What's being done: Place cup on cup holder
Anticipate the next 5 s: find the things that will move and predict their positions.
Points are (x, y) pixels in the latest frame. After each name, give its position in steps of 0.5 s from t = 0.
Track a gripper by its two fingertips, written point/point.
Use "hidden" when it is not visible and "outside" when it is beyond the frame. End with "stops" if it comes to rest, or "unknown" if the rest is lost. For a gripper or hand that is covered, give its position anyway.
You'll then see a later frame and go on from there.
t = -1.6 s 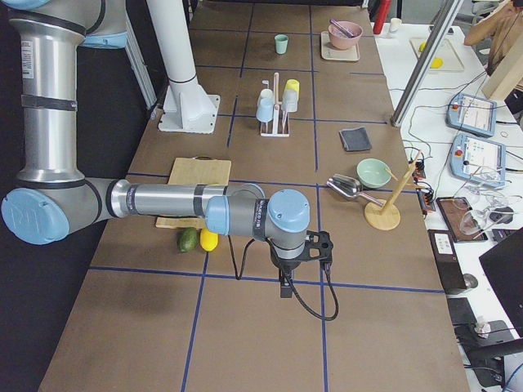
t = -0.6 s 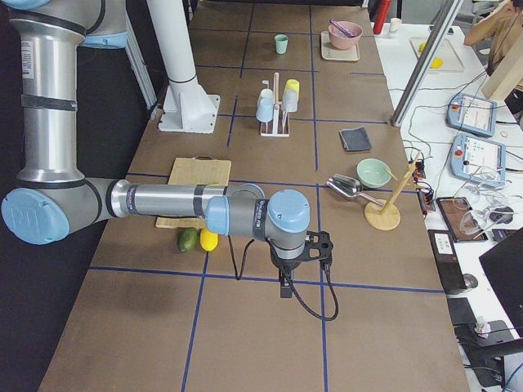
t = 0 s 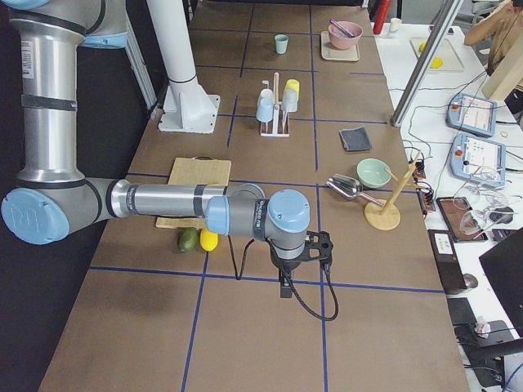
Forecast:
robot's left gripper: outside outside outside (312, 1)/(307, 10) (308, 18)/(301, 26) (298, 34)/(292, 41) (292, 42)/(286, 49) (289, 43)/(283, 50) (287, 41)/(281, 49) (285, 42)/(280, 49) (282, 44)/(277, 52)
robot's right gripper: (285, 261)/(286, 291) (285, 261)/(286, 292) (285, 261)/(286, 292) (285, 261)/(286, 292) (286, 261)/(286, 292) (285, 261)/(286, 292) (291, 235)/(296, 264) (287, 209)/(297, 231) (287, 193)/(299, 210) (278, 198)/(293, 213) (275, 203)/(291, 216)

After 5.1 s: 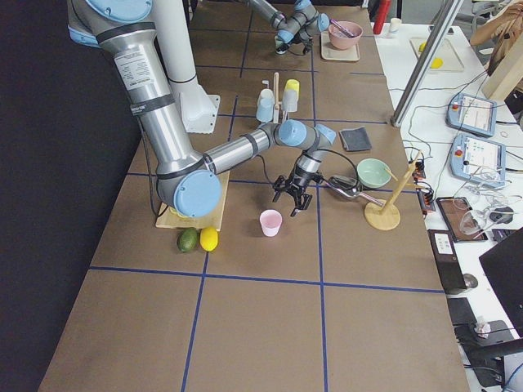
pink cup: (270, 223) (270, 223) (270, 223) (270, 223) (270, 223) (271, 223) (276, 216) (289, 197) hidden hidden hidden
mint green cup: (281, 44) (281, 44) (281, 44) (288, 38) (294, 32) (308, 32) (318, 34) (317, 34) (305, 32) (286, 27) (271, 25)
robot's left gripper: (282, 45)/(276, 53) (279, 46)/(274, 54) (277, 46)/(273, 53) (278, 43)/(274, 49) (289, 36)/(284, 41) (305, 36)/(299, 40) (323, 39)/(315, 44) (330, 42)/(320, 46) (317, 38)/(305, 43) (298, 27)/(286, 33) (281, 25)/(268, 29)
robot's right gripper: (273, 203)/(290, 216) (268, 207)/(286, 218) (265, 212)/(285, 222) (263, 217)/(282, 229) (260, 221)/(279, 233) (260, 221)/(279, 233) (262, 221)/(277, 230) (275, 208)/(290, 217) (291, 180)/(306, 187) (299, 148)/(314, 156) (311, 127)/(325, 134)

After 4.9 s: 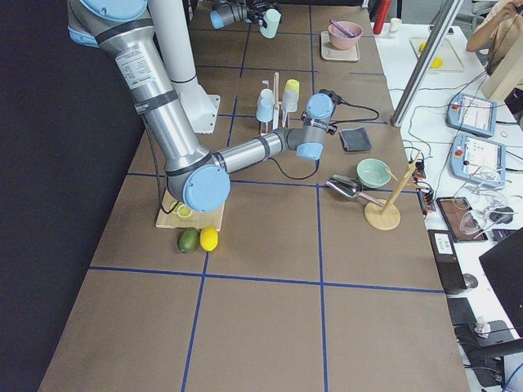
pink cup: hidden hidden (311, 83) (305, 85) (300, 86) (296, 87) (295, 88) (293, 97) (291, 106) (290, 113) (290, 113)
mint green cup: (270, 24) (271, 37) (271, 51) (271, 59) (270, 67) (269, 72) (267, 74) (267, 78) (267, 83) stops
robot's left gripper: (283, 25)/(270, 29) (280, 36)/(267, 41) (280, 49)/(267, 55) (278, 62)/(265, 67) (279, 70)/(267, 76) (277, 73)/(264, 78) (276, 75)/(263, 80) (277, 74)/(264, 80) (280, 70)/(264, 78) (295, 54)/(279, 64) (311, 46)/(295, 58)
robot's right gripper: (310, 129)/(324, 136) (311, 99)/(326, 106) (303, 86)/(317, 93) (295, 88)/(309, 95) (290, 87)/(303, 95) (289, 87)/(302, 95) (288, 88)/(301, 96) (287, 88)/(299, 96) stops

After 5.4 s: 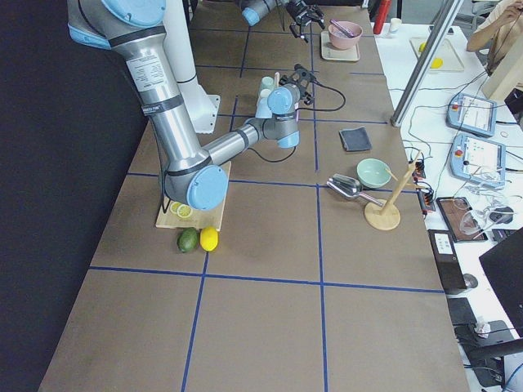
robot's left gripper: (322, 35)/(307, 48) (324, 27)/(310, 37) (320, 10)/(312, 18) outside/(307, 5) outside/(293, 4) outside/(286, 3) stops
robot's right gripper: (290, 81)/(307, 93) (314, 93)/(328, 112) (319, 148)/(325, 174) (314, 203)/(313, 231) (302, 223)/(297, 250) (282, 255)/(277, 284) (278, 268)/(273, 299) (278, 267)/(272, 297) (282, 263)/(277, 294) (284, 265)/(282, 296) (286, 264)/(283, 295)

